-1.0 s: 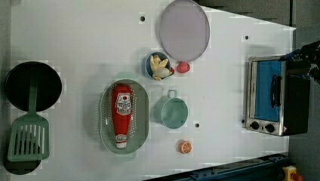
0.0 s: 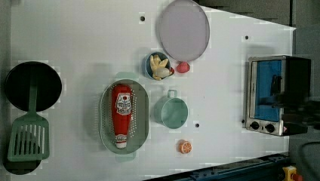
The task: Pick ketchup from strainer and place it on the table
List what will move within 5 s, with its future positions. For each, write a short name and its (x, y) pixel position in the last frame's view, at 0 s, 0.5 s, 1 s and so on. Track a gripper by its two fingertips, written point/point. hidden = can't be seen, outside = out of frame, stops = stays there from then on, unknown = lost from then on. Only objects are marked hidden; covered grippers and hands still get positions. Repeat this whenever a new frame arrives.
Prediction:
red ketchup bottle: (122, 115) (122, 115) (122, 115) (122, 115) (121, 113) (119, 110) (118, 107) (133, 110) (163, 98) (211, 75) (229, 80)
green oval strainer: (124, 116) (124, 116) (124, 116) (124, 116) (124, 115) (123, 112) (121, 110) (123, 112) stops
black robot gripper: (261, 101)/(267, 103) (192, 110)/(199, 110) (152, 119)/(161, 120) (133, 124)/(142, 125) (118, 125)/(128, 125) (115, 117)/(124, 117) (112, 110)/(120, 110) (126, 113)/(133, 114) (153, 102)/(162, 105) (202, 77)/(211, 79) (222, 80)/(231, 83)

